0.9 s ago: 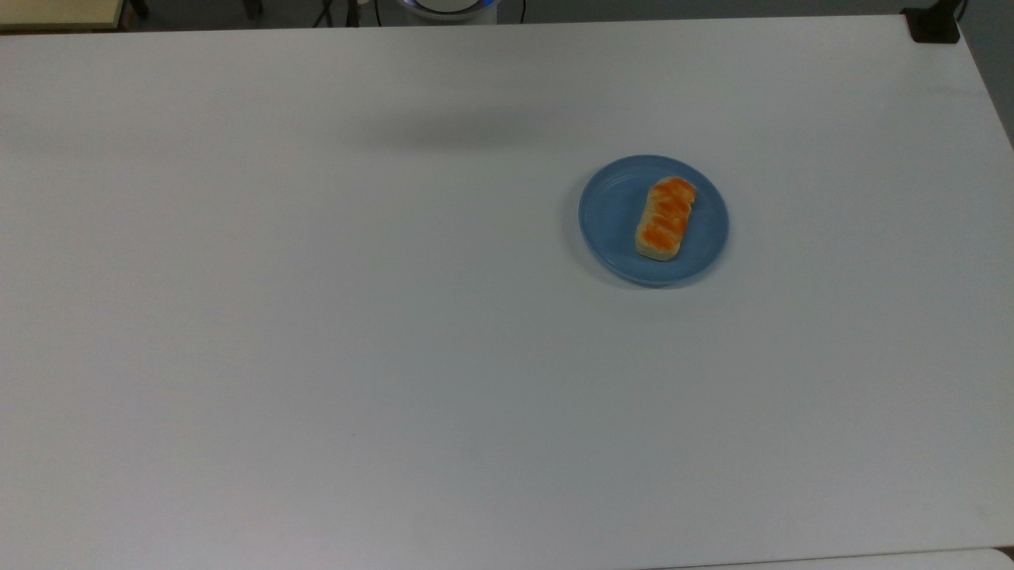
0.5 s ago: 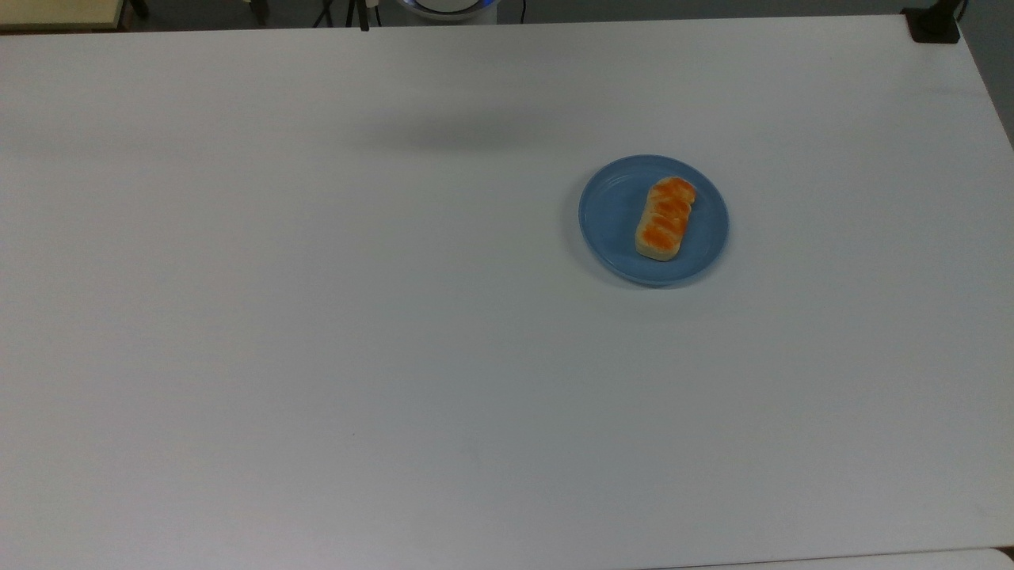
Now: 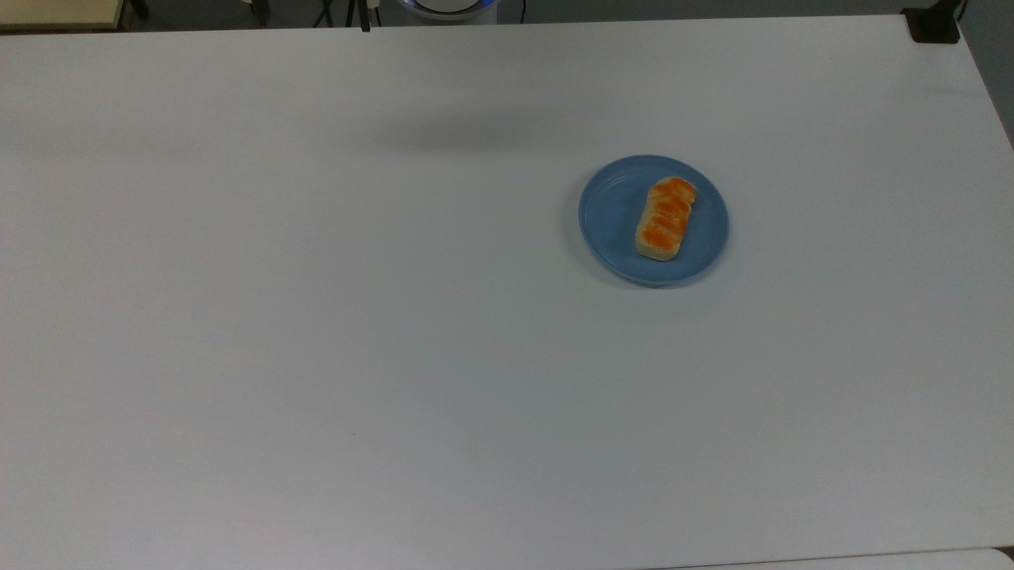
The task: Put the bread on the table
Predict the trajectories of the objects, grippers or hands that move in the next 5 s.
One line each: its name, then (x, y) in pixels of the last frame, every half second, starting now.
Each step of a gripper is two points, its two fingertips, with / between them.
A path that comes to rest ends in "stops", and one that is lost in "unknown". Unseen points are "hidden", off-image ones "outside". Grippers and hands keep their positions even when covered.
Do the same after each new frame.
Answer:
golden bread roll: (665, 218) (665, 218) (665, 218) (665, 218) (665, 218) (665, 218) (665, 218) (665, 218) (665, 218) (663, 220) (608, 233)
black two-finger gripper: (263, 25)/(366, 30) (269, 29)/(372, 33) (271, 30)/(372, 33) (276, 37)/(376, 41) (287, 44)/(387, 47) (374, 65)/(468, 64) (555, 130)/(640, 138) (629, 178)/(705, 193) (634, 204)/(705, 220) (647, 209)/(684, 218) (600, 224)/(616, 228)

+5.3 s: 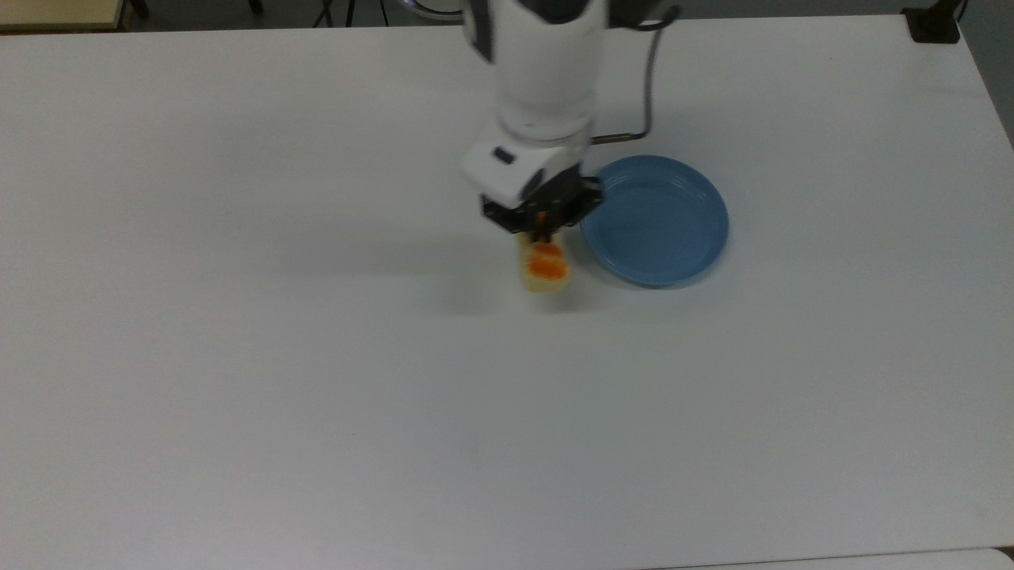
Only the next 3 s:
golden bread roll: (542, 249) (472, 274) (449, 293) stops
black two-finger gripper: (532, 239)/(548, 242) (463, 268)/(477, 270) (430, 291)/(456, 290) (392, 264)/(457, 262) (349, 192)/(439, 198) outside (298, 24)/(399, 32)

